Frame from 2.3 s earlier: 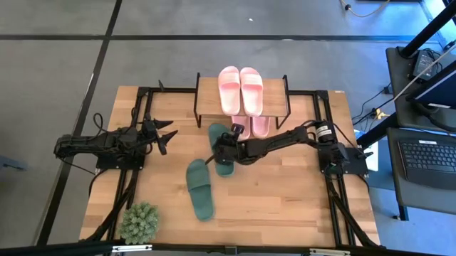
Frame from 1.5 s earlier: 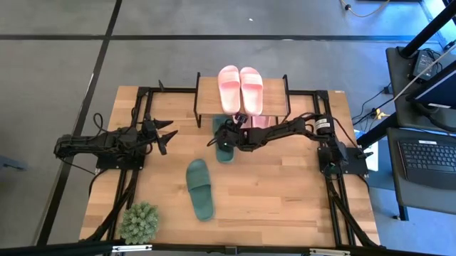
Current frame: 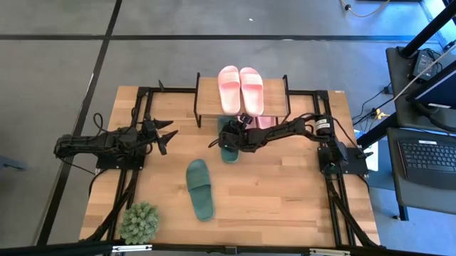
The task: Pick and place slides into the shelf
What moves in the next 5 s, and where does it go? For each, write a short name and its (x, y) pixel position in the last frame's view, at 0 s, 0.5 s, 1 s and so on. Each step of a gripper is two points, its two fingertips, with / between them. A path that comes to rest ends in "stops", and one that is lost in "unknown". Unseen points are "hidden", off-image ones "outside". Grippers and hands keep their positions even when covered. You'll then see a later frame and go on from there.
robot's right gripper: (232, 126)/(234, 122) (229, 129)/(232, 124) (232, 130)/(235, 125) (230, 132)/(235, 124) (229, 135)/(236, 125) (227, 136)/(234, 126) (229, 139)/(235, 129) (229, 146)/(235, 135) (229, 164)/(234, 152) (219, 178)/(222, 165) (218, 185)/(219, 173)

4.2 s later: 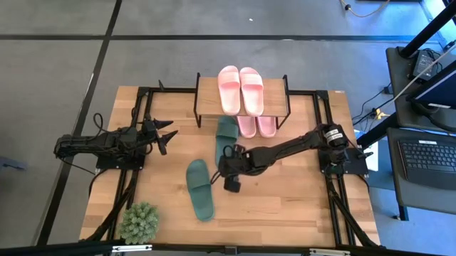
green slide: (227, 142) (227, 141) (227, 141) (226, 138) (226, 131) (225, 120) (225, 118) stops
robot's right gripper: (225, 175)/(228, 162) (217, 183)/(219, 170) (218, 184)/(220, 171) (219, 179)/(222, 167) (219, 166)/(222, 154) (221, 149)/(226, 138) (221, 150)/(226, 138) (223, 144)/(227, 133) (222, 138)/(227, 127) (220, 140)/(225, 129) (215, 146)/(219, 134)

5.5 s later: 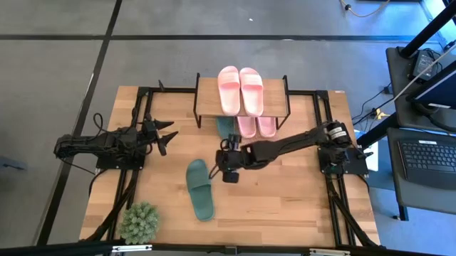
wooden shelf with black frame: (242, 100) (242, 100) (242, 100) (242, 100) (239, 100) (235, 100) stops
light pink slide: (229, 90) (229, 90) (229, 90) (229, 90) (227, 90) (223, 91) stops
robot's right gripper: (220, 162)/(222, 148) (250, 144)/(256, 131) (282, 97)/(297, 92) (293, 85)/(308, 83) (294, 90)/(308, 88) (283, 91)/(296, 89) (278, 90)/(290, 89) (285, 78)/(298, 77) (273, 87)/(284, 80) (254, 144)/(259, 130) (257, 168)/(258, 154)

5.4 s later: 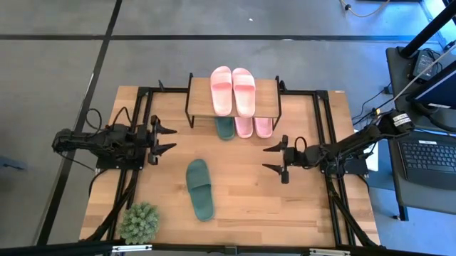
green slide: (200, 190) (200, 190) (200, 190) (200, 190) (200, 188) (199, 188) (199, 186) (203, 174) (206, 160) (208, 156) (209, 148)
robot's left gripper: (177, 132)/(177, 143) (197, 146)/(196, 158) (210, 180)/(210, 192) (205, 177)/(206, 187) (200, 170)/(201, 180) (201, 167)/(202, 177) (201, 167)/(203, 176) (206, 158)/(206, 159) (206, 143)/(206, 143) (209, 142)/(209, 142) (209, 134)/(209, 134)

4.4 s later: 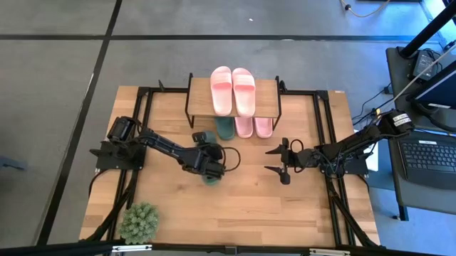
green slide: (208, 158) (209, 150) (209, 144) (208, 139) (207, 137) (207, 137) (207, 138) (206, 140) (206, 142) stops
robot's left gripper: (210, 143)/(210, 143) (209, 136)/(209, 136) (209, 133)/(209, 133) (206, 127)/(206, 127) (205, 125)/(205, 126) (205, 124)/(206, 128) (206, 126)/(207, 133) (206, 127)/(207, 134) (205, 129)/(207, 136) (205, 132)/(206, 140) (203, 132)/(205, 140)

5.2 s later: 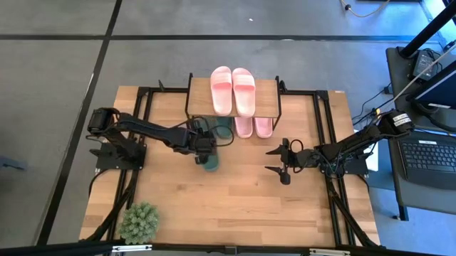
green slide: (207, 144) (207, 144) (206, 140) (205, 136) (204, 128) (203, 118) stops
robot's left gripper: (203, 134)/(205, 142) (219, 174)/(218, 183) (217, 176)/(218, 184) (210, 164)/(211, 172) (207, 148)/(209, 156) (206, 140)/(208, 148) (209, 158)/(210, 166) (214, 142)/(214, 152) (194, 132)/(195, 141) (184, 132)/(185, 140) (182, 133)/(183, 141)
robot's right gripper: (265, 167)/(266, 154) (265, 167)/(266, 154) (265, 167)/(266, 154) (265, 167)/(266, 154) (265, 167)/(266, 154) (265, 167)/(266, 154) (264, 167)/(265, 154) (259, 148)/(263, 134) (278, 136)/(282, 123) (294, 134)/(298, 121) (294, 134)/(297, 122)

